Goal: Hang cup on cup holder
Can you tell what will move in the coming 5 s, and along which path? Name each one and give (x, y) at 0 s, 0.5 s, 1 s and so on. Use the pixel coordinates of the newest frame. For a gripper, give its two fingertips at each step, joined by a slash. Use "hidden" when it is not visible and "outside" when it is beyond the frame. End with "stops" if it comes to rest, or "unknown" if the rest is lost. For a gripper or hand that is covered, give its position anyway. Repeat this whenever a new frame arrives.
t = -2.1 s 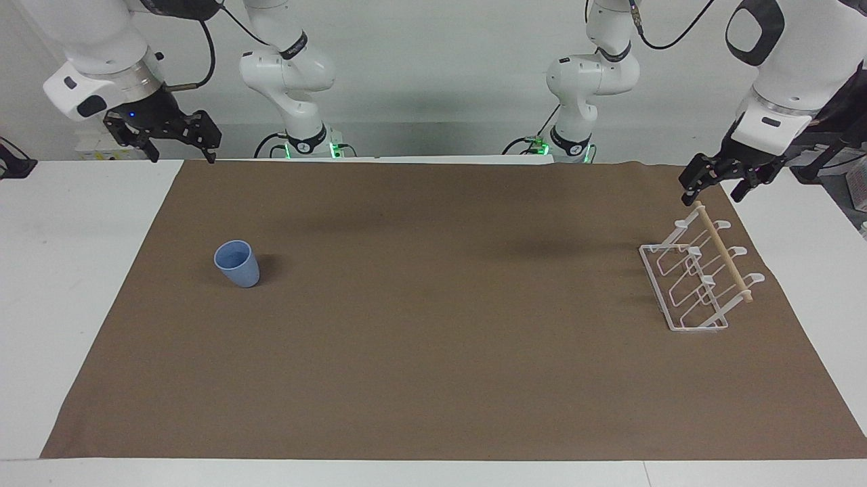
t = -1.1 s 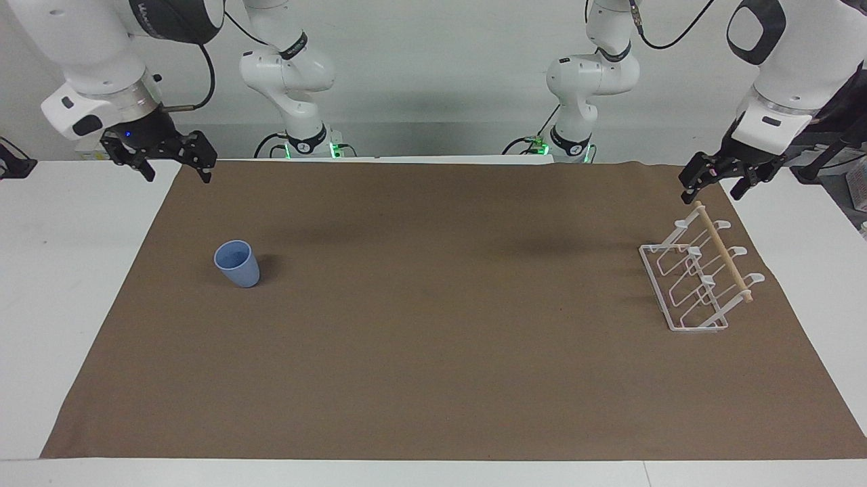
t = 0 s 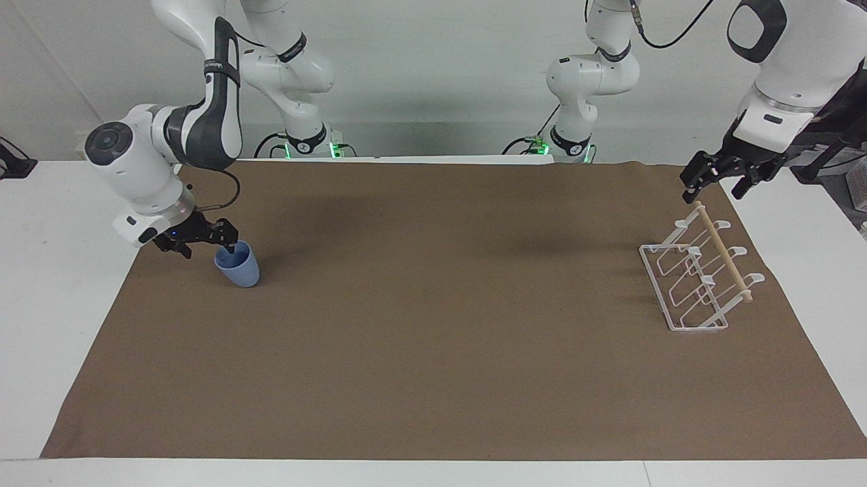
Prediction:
blue plastic cup: (237, 264) (237, 264) (241, 260) (267, 245) (328, 209) (402, 174) (454, 167) (486, 170) (498, 170) (497, 172) (493, 177)
robot's left gripper: (691, 198)/(737, 194) (687, 197)/(733, 193) (695, 194)/(740, 190) (696, 194)/(742, 190) (691, 192)/(736, 188) (665, 190)/(704, 192) (608, 193)/(641, 195) (582, 188)/(601, 181) (541, 194)/(545, 169) (531, 191)/(525, 161) (513, 199)/(507, 168)
robot's right gripper: (192, 255)/(232, 250) (204, 263)/(239, 258) (223, 264)/(227, 264) (257, 254)/(259, 253) (314, 218)/(315, 217) (397, 180)/(398, 179) (460, 172)/(461, 171) (483, 177)/(484, 176) (483, 177)/(484, 176) (483, 177)/(484, 176) (480, 183)/(481, 182)

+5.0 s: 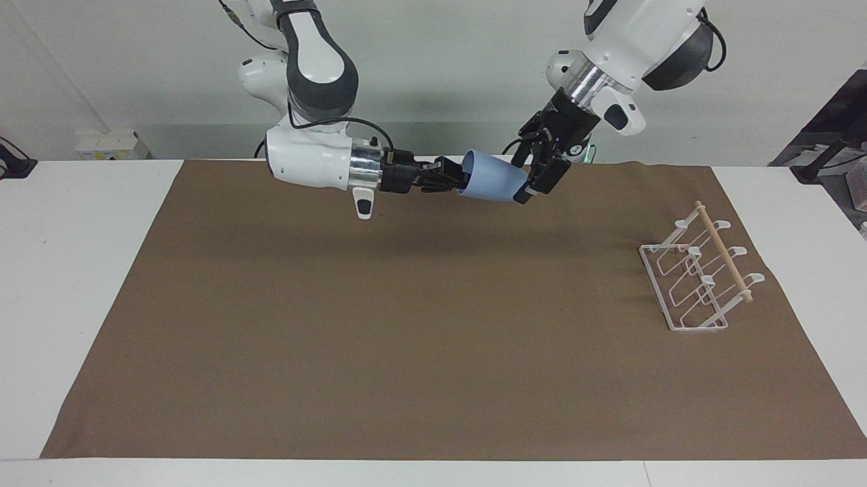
blue plastic cup: (493, 177) (496, 173) (496, 173) (511, 175) (569, 188) (648, 203) (716, 219) (757, 231) (749, 263) (734, 272) (733, 273)
robot's left gripper: (518, 199)/(511, 169) (491, 200)/(489, 170) (491, 200)/(490, 175) (504, 201)/(503, 175) (571, 213)/(568, 185) (659, 226)/(655, 197) (736, 240)/(732, 207) (767, 253)/(763, 218) (764, 286)/(761, 251) (745, 293)/(745, 259) (746, 293)/(746, 258)
robot's right gripper: (480, 183)/(481, 182) (482, 179)/(483, 179) (482, 179)/(483, 178) (475, 181)/(484, 174) (382, 220)/(409, 205) (288, 238)/(327, 231) (182, 188)/(230, 192) (150, 178)/(200, 182) (146, 169)/(196, 174) (148, 169)/(198, 174) (154, 170)/(203, 175)

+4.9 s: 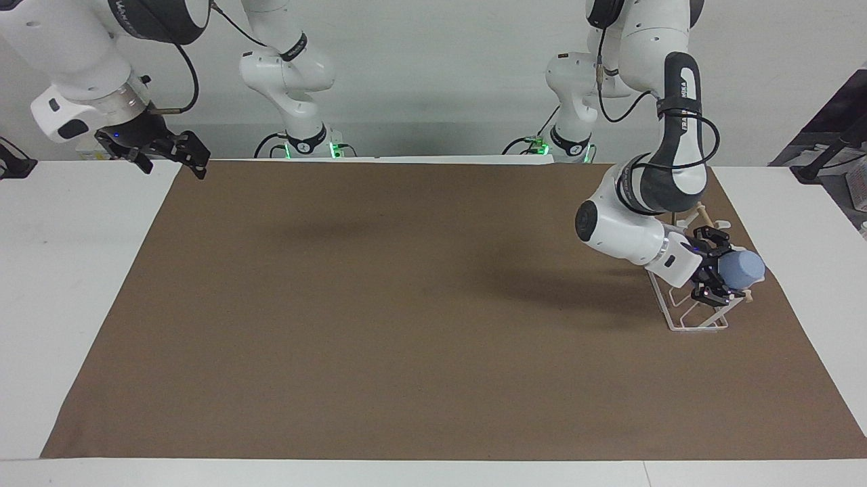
blue plastic cup: (734, 272) (727, 277) (726, 280) (691, 296) stops
robot's left gripper: (745, 292)/(745, 258) (737, 297)/(739, 263) (735, 299)/(738, 267) (731, 303)/(736, 263) (723, 298)/(736, 257) (702, 272)/(723, 235) (673, 224)/(712, 205) (678, 201)/(726, 195) (713, 205)/(763, 200) (687, 221)/(738, 220) (685, 207)/(733, 202)

